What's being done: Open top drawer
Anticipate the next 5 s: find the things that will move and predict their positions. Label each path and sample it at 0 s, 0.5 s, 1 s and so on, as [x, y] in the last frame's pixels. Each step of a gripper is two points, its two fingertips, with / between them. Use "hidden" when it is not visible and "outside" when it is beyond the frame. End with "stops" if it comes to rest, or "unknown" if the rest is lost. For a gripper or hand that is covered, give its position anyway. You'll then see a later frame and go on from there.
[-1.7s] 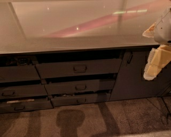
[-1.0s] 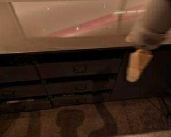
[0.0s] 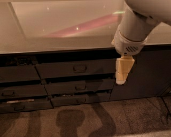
robot gripper: [112, 43]/[120, 83] [113, 48]/[119, 84] [113, 52]/[118, 86] [113, 59]/[118, 88] [113, 63]/[118, 90] [112, 64]/[119, 94] [112, 68]/[120, 100] [112, 70]/[121, 103] [114, 66]/[121, 97] [116, 63]/[122, 92] [116, 65]/[123, 94]

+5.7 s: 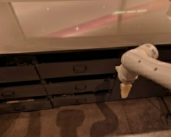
robot gripper: [116, 67]/[124, 97] [116, 68]/[123, 98] [117, 64]/[124, 93] [117, 58]/[122, 85] [117, 55]/[122, 82] [117, 55]/[124, 81] [117, 55]/[124, 81] [118, 56]/[124, 80] [119, 56]/[125, 79] [119, 56]/[123, 78] [118, 56]/[122, 78]

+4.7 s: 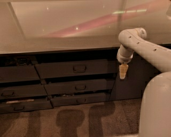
robot gripper: [118, 56]/[122, 78] [118, 56]/[123, 79] [118, 58]/[126, 82] [116, 60]/[124, 85] [115, 60]/[123, 85] [113, 57]/[120, 80] [112, 56]/[119, 79] [111, 56]/[119, 78] [111, 56]/[120, 79] [110, 56]/[120, 79] [112, 57]/[121, 79]

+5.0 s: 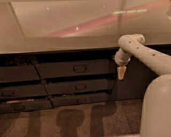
robot gripper: [112, 57]/[121, 79] [112, 57]/[118, 75] [112, 57]/[116, 72] [112, 57]/[115, 69] [112, 57]/[114, 68] [112, 57]/[114, 67] [111, 58]/[114, 69] [112, 58]/[114, 69] [112, 59]/[115, 69] stops

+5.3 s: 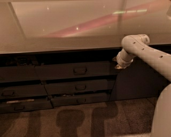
dark gray drawer: [79, 69] [79, 71] [79, 71] [79, 71] [79, 71] [79, 72] [79, 72] [79, 73] stops
robot gripper: [113, 59]/[115, 68] [114, 62]/[116, 68] [114, 63]/[117, 68] [115, 63]/[117, 69] [115, 63]/[117, 69] [115, 64]/[117, 70] [115, 65]/[117, 70] [115, 65]/[117, 71] [115, 66]/[117, 71] [116, 67]/[117, 72] [117, 68]/[118, 73]

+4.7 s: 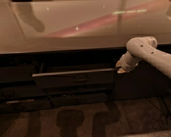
robot gripper: [116, 67]/[118, 73] [117, 68]/[119, 73] [117, 69]/[119, 73] [117, 70]/[119, 74] [118, 71]/[120, 75] [118, 71]/[120, 75] [118, 71]/[120, 76] [119, 72]/[120, 76] [118, 70]/[120, 73] [119, 66]/[121, 69] [119, 67]/[121, 69]

